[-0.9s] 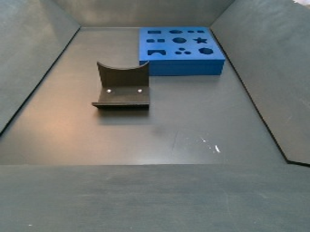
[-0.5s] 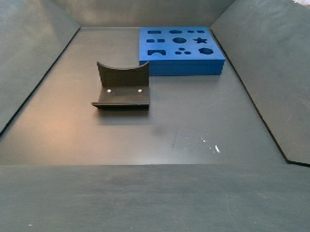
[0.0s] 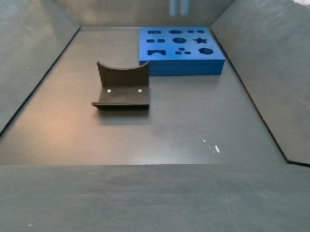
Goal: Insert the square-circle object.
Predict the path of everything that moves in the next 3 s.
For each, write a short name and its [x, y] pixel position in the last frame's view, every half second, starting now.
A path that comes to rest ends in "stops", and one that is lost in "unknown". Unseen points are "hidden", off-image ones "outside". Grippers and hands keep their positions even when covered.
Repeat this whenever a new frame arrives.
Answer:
light blue two-pronged peg: [179, 7] [191, 12] [193, 13] [195, 14] [200, 14] stops

